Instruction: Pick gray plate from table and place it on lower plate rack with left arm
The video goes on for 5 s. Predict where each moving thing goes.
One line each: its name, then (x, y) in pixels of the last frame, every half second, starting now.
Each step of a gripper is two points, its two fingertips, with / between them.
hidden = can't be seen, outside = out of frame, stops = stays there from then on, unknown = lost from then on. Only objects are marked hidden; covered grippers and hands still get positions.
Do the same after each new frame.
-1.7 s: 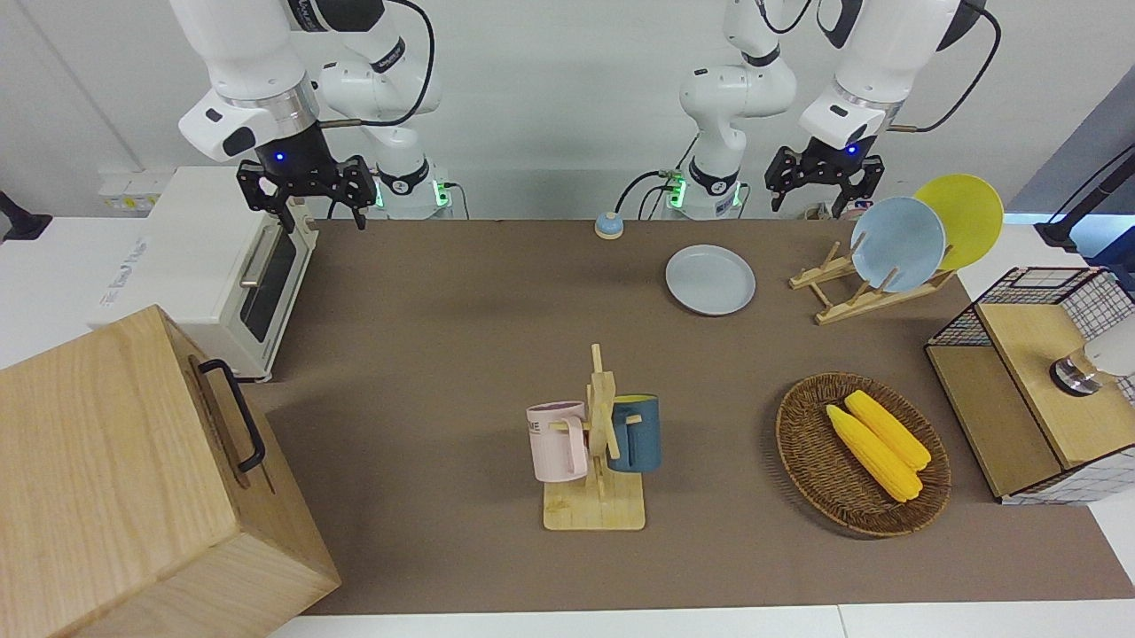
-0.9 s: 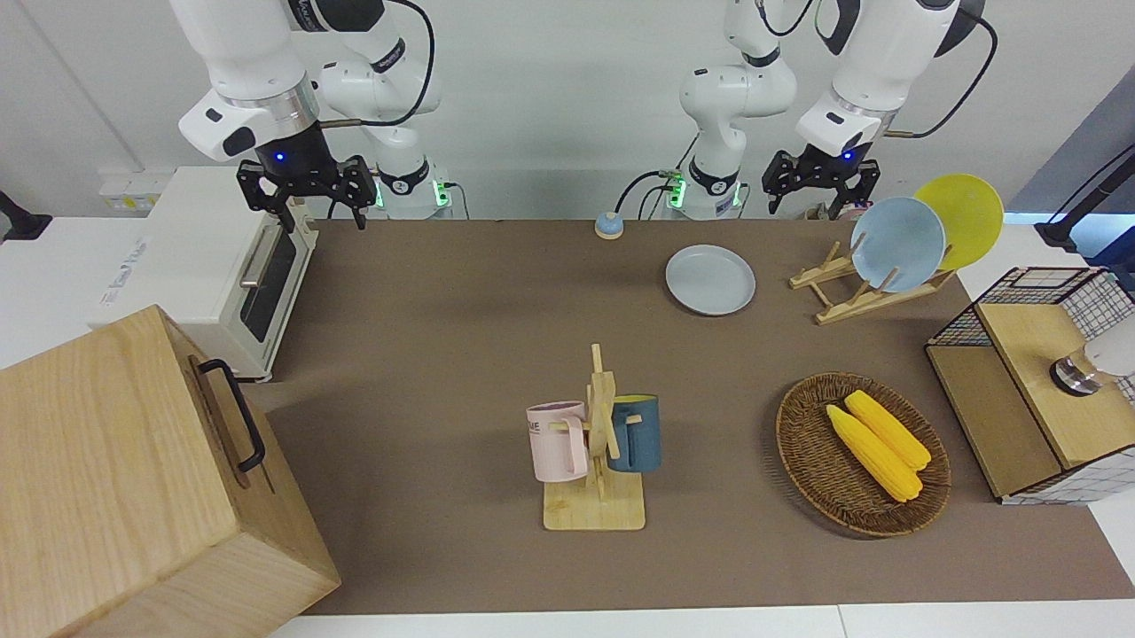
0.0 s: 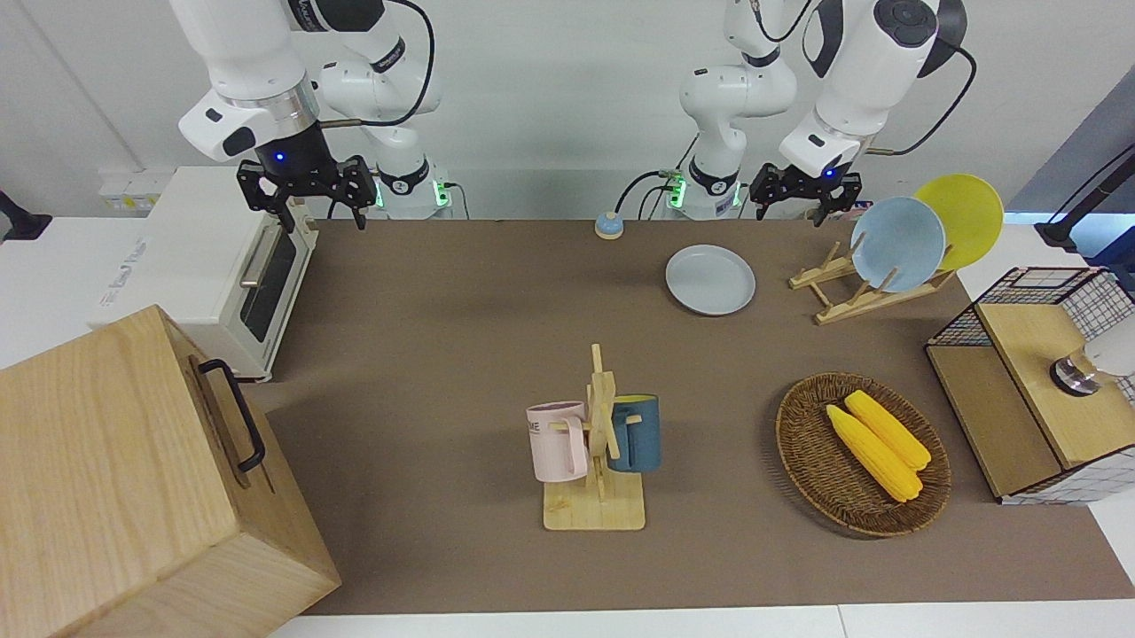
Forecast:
robot's left gripper: (761, 217)/(814, 222) (746, 239)/(795, 243) (734, 254)/(781, 258) (730, 263)/(775, 268) (725, 273)/(769, 279) (720, 285)/(763, 293) (716, 293)/(758, 301) (717, 295)/(755, 302) (730, 300)/(742, 302) stops

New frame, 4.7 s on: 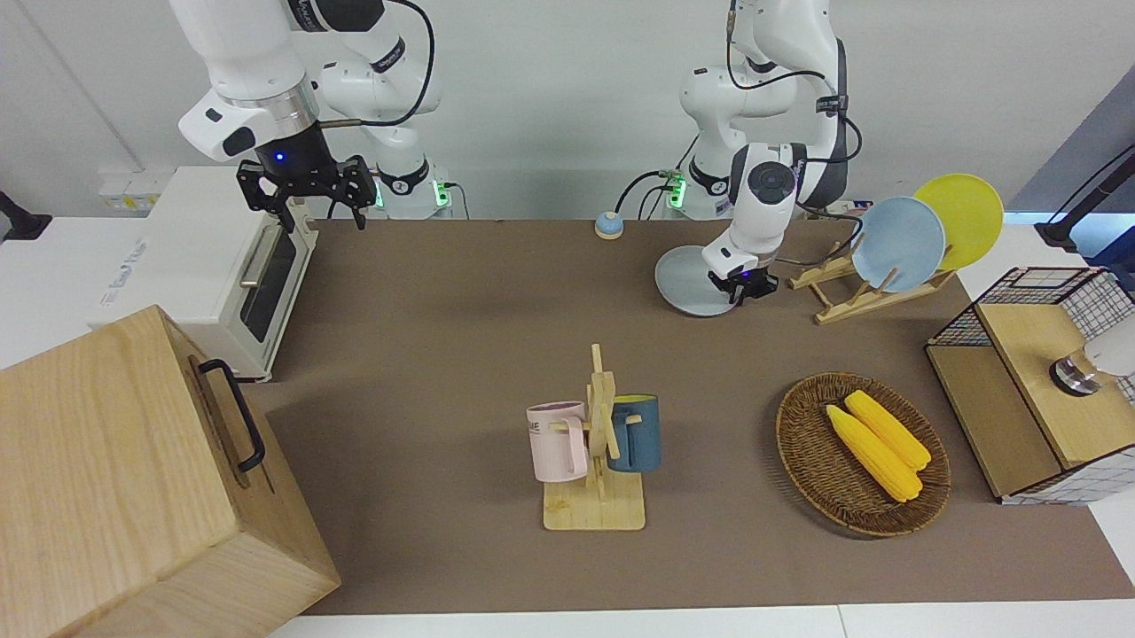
gray plate: (699, 280) (705, 273) (712, 266) (719, 257) (732, 232) (763, 225) (796, 220) (825, 218) (836, 229) (848, 240) (854, 249)
robot's left gripper: (735, 299)/(737, 300) (741, 294)/(744, 294) (759, 268)/(759, 268) (773, 237)/(774, 237) (794, 214)/(794, 214) (832, 204)/(833, 204) (857, 189)/(857, 189) (874, 183)/(874, 182) (884, 188)/(885, 188) (887, 200)/(887, 200) (887, 212)/(888, 212)

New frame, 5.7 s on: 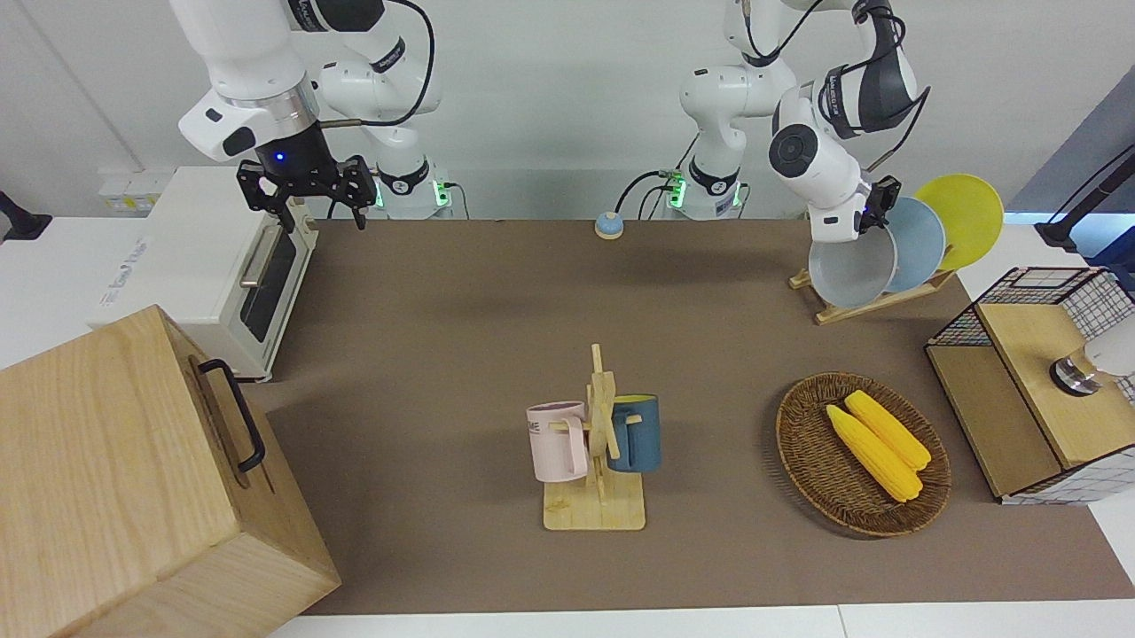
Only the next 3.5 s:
robot's left gripper: (880, 229)/(880, 229) (873, 236)/(885, 225) (858, 247)/(896, 211) (840, 254)/(879, 219) (792, 265)/(835, 234) (743, 266)/(792, 249) (729, 266)/(780, 257) (734, 263)/(788, 259)

